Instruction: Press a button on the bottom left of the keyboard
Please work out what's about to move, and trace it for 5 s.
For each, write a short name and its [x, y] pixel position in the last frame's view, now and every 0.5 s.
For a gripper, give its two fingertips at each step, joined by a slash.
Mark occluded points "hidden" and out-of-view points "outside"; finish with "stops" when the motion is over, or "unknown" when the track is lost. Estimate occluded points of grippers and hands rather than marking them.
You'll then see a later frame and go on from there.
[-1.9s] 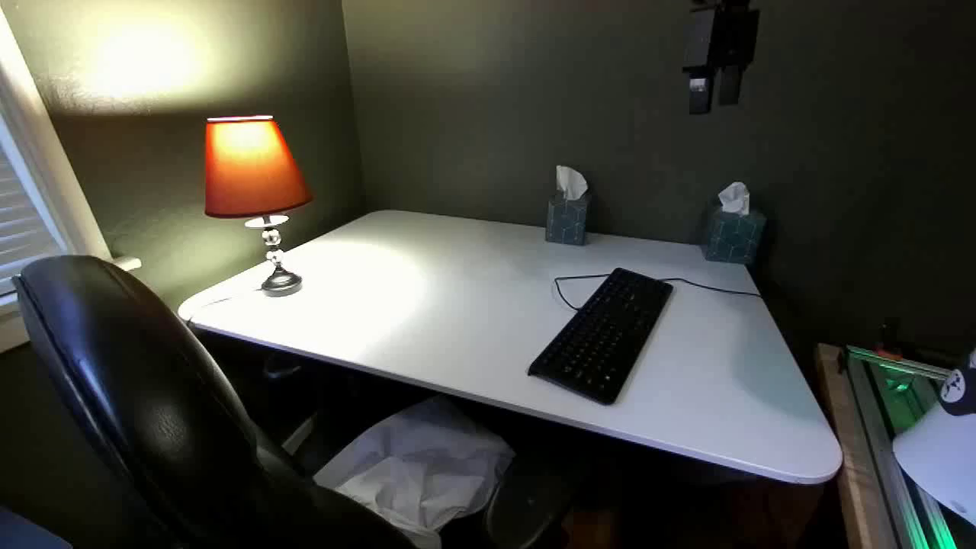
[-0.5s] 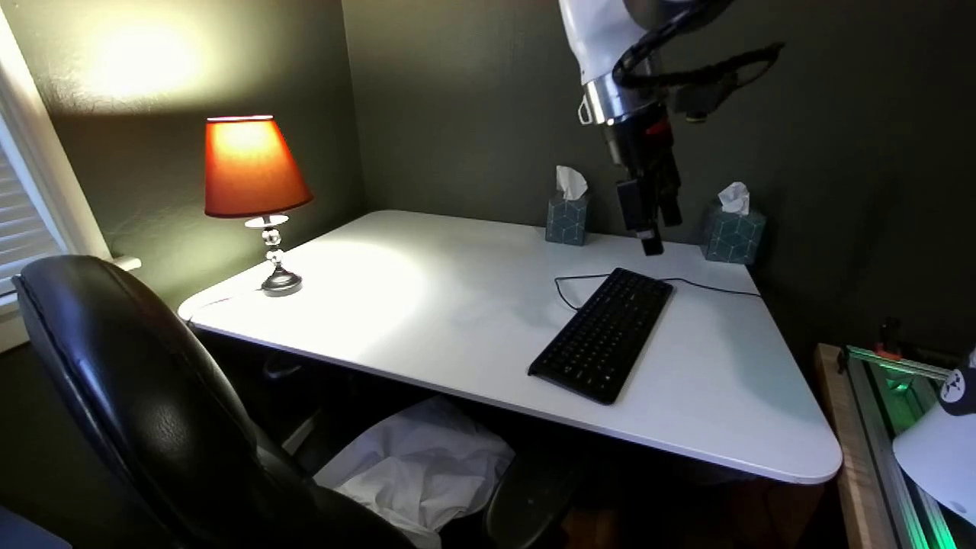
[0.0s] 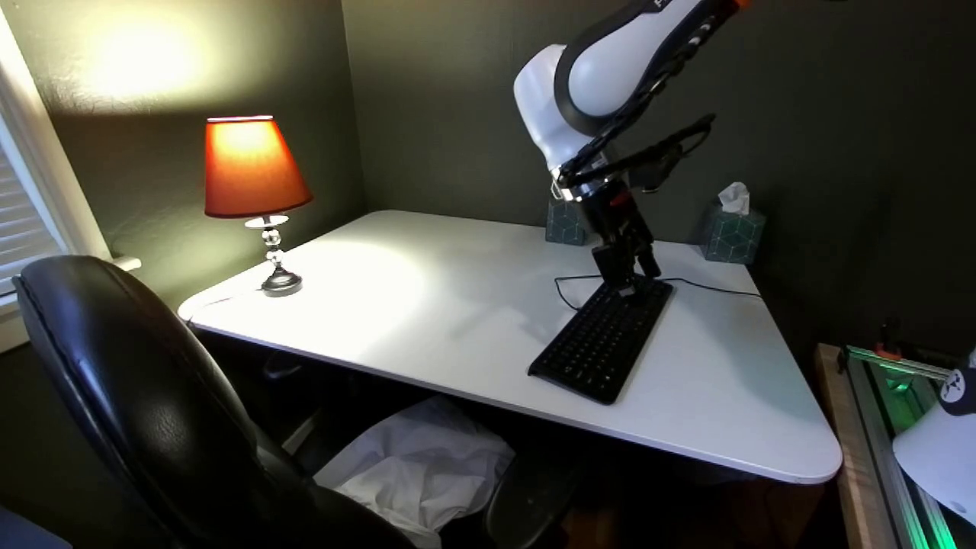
gripper: [653, 277]/[640, 305] [645, 285]/[633, 313] [637, 298]/[624, 327] [618, 326]/[606, 353] [603, 354]/[599, 364] [599, 360]/[599, 361] stops

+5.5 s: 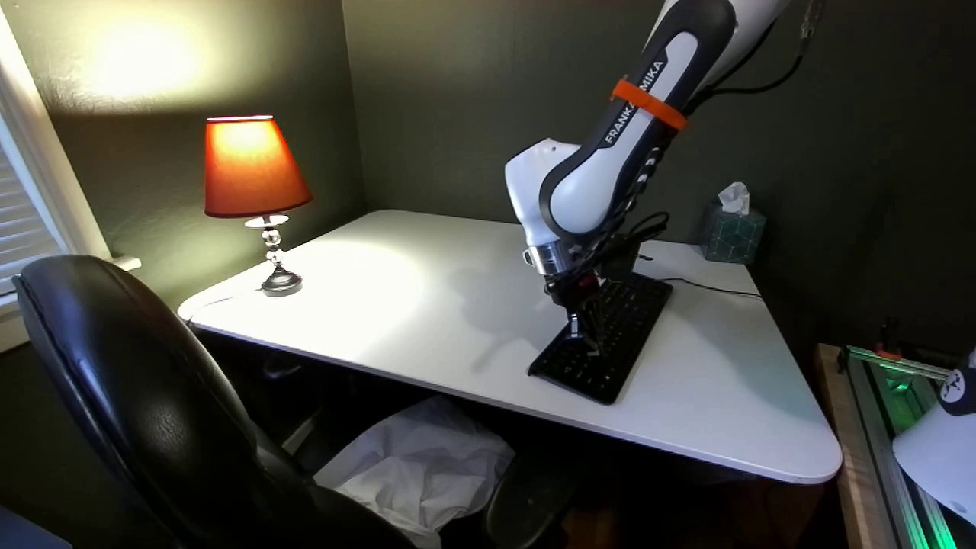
gripper: [600, 363]/[600, 364] [601, 364]/[601, 364] [601, 365]/[601, 365] [601, 365]/[601, 365] [601, 365]/[601, 365] [601, 365]/[601, 365] [600, 364]/[600, 364] [599, 359]/[598, 360] [601, 343]/[595, 360] [605, 324]/[595, 351] [609, 314]/[598, 341]

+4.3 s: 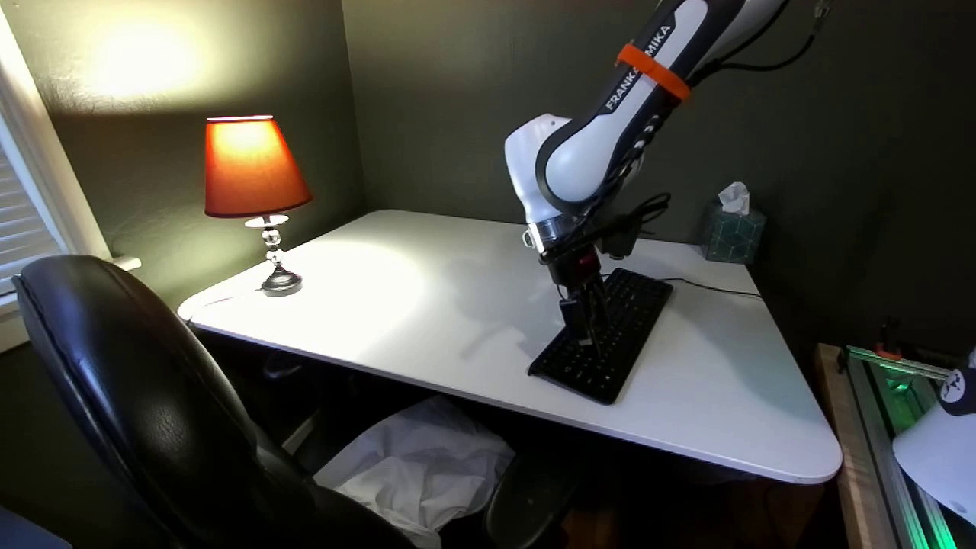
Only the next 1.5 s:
gripper: [604, 328]/[595, 355] [607, 317]/[597, 345] [613, 304]/[601, 331] [624, 282]/[608, 309]

